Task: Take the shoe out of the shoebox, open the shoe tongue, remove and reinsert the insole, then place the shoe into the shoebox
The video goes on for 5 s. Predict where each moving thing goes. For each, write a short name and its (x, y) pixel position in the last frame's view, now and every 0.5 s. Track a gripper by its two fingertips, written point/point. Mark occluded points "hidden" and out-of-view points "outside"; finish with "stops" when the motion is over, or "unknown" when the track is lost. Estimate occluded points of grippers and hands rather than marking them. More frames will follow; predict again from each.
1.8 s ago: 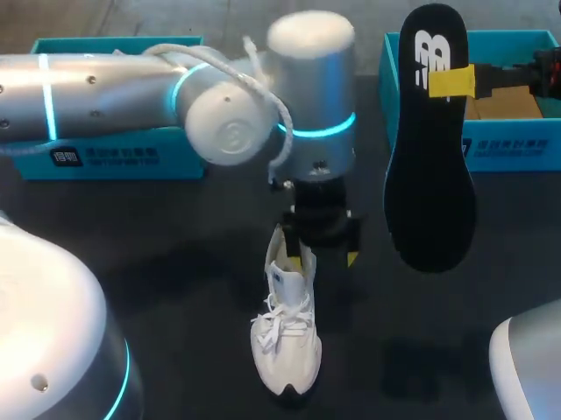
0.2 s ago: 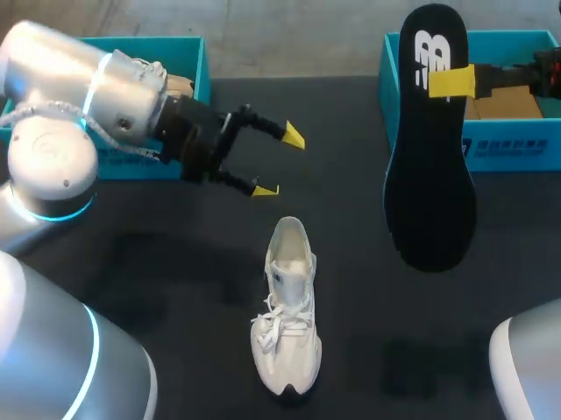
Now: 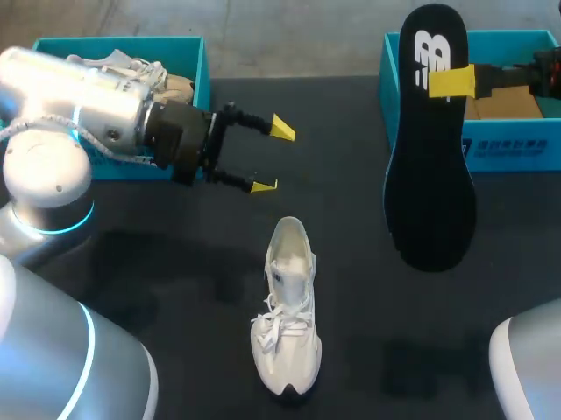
black and blue insole: (430, 144) (430, 144) (430, 144) (414, 131) (399, 118) (397, 112) (398, 108) (400, 103) (385, 111) (369, 105) (352, 108)
robot's left gripper: (291, 137)/(276, 181) (280, 123)/(277, 167) (279, 117)/(278, 161) stops
robot's right gripper: (429, 87)/(429, 87) (429, 87)/(429, 87) (429, 87)/(429, 87) (420, 68)/(420, 68) (391, 48)/(390, 49) (387, 42)/(387, 43) (387, 39)/(387, 41) (386, 38)/(386, 39) (373, 53)/(373, 54) (360, 48)/(361, 49) (351, 47)/(352, 48)

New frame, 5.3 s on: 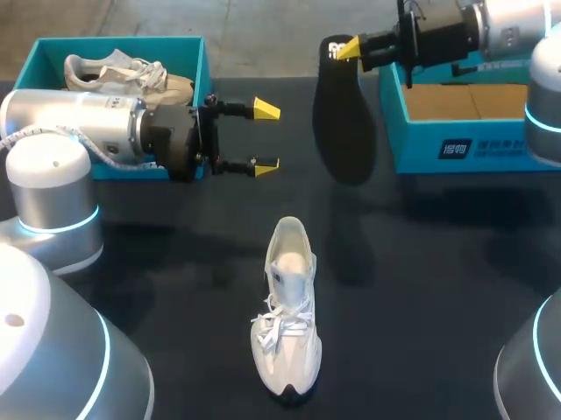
black and blue insole: (343, 112) (341, 116) (339, 119) (337, 123) (337, 123) (338, 120) (339, 116) (337, 116) (318, 119) (290, 122) (266, 128)
robot's left gripper: (279, 116)/(278, 160) (279, 116)/(278, 160) (280, 114)/(281, 157) (304, 117)/(304, 156) (320, 121)/(320, 142) (327, 122)/(327, 133) (329, 125)/(329, 128) (329, 126)/(329, 128) (308, 124)/(308, 126) (277, 125)/(277, 128) (253, 125)/(253, 128)
robot's right gripper: (337, 58)/(337, 60) (332, 72)/(332, 74) (331, 71)/(331, 72) (331, 71)/(331, 72) (331, 71)/(331, 72) (331, 71)/(331, 72) (331, 70)/(331, 72) (328, 57)/(333, 78) (345, 47)/(354, 97) (348, 67)/(354, 115) (342, 84)/(348, 133)

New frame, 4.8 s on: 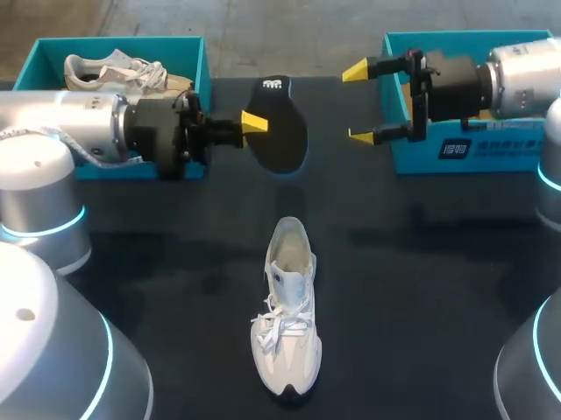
black and blue insole: (277, 126) (249, 131) (242, 131) (239, 123) (235, 114) (241, 122) (243, 131) (248, 141) (255, 150) (256, 155) (255, 156)
robot's left gripper: (266, 127)/(266, 130) (237, 127)/(238, 131) (225, 121)/(225, 125) (222, 110)/(222, 114) (222, 98)/(222, 101) (227, 104)/(226, 105) (228, 106)/(227, 106) (230, 108)/(229, 107) (243, 119)/(242, 116) (247, 122)/(246, 119) (247, 122)/(246, 120)

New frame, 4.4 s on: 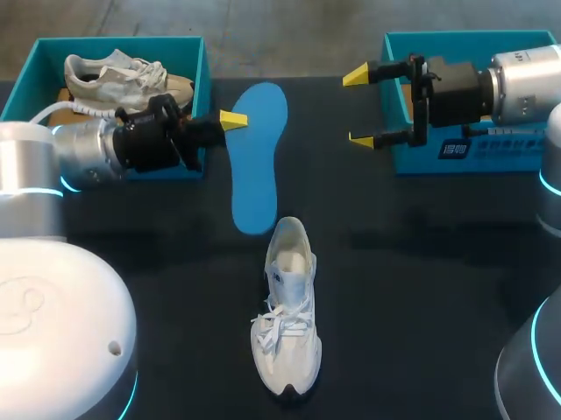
robot's right gripper: (343, 85)/(349, 133) (343, 85)/(349, 133) (324, 99)/(332, 144) (298, 103)/(308, 147) (278, 102)/(289, 144) (279, 99)/(298, 142) (278, 90)/(314, 129) (262, 97)/(313, 125) (233, 99)/(293, 116) (206, 106)/(268, 113) (193, 107)/(257, 108)

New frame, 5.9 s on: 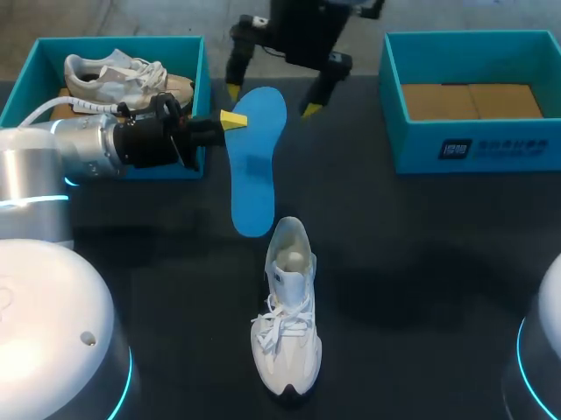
black and blue insole: (255, 158) (255, 158) (255, 158) (255, 158) (255, 158) (254, 154) (252, 129) (250, 106) (248, 85) (247, 84) (248, 90)
robot's left gripper: (247, 123)/(246, 120) (247, 123)/(246, 120) (247, 123)/(246, 120) (247, 123)/(246, 120) (247, 123)/(246, 120) (247, 123)/(246, 120) (242, 96)/(241, 95) (237, 81)/(236, 81) (235, 71)/(234, 72) (234, 74)/(233, 77) (237, 88)/(236, 91)
robot's right gripper: (237, 98)/(298, 111) (265, 104)/(318, 126) (286, 111)/(327, 140) (302, 111)/(326, 144) (318, 106)/(323, 142) (323, 104)/(326, 141) stops

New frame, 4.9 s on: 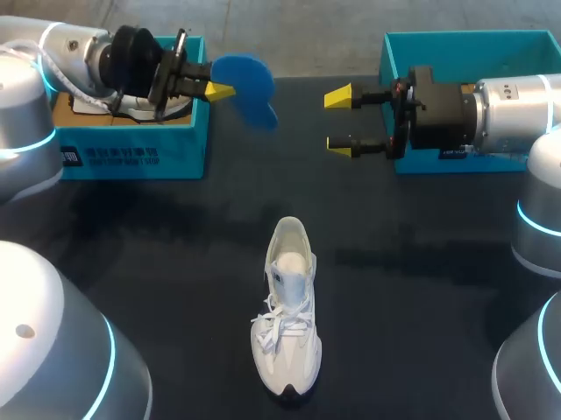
black and blue insole: (246, 88) (252, 95) (253, 101) (257, 105) (261, 107) stops
robot's left gripper: (235, 85)/(234, 88) (245, 95)/(244, 98) (243, 101)/(242, 105) (250, 110)/(250, 113) (250, 110)/(251, 112) (255, 114)/(255, 117) stops
robot's right gripper: (324, 104)/(327, 141) (325, 104)/(327, 141) (324, 104)/(327, 141) (324, 104)/(327, 141) (324, 104)/(327, 141) (324, 104)/(326, 141) (302, 101)/(312, 139) (274, 110)/(283, 136) (257, 108)/(264, 126) (261, 111)/(267, 126) (266, 116)/(270, 125)

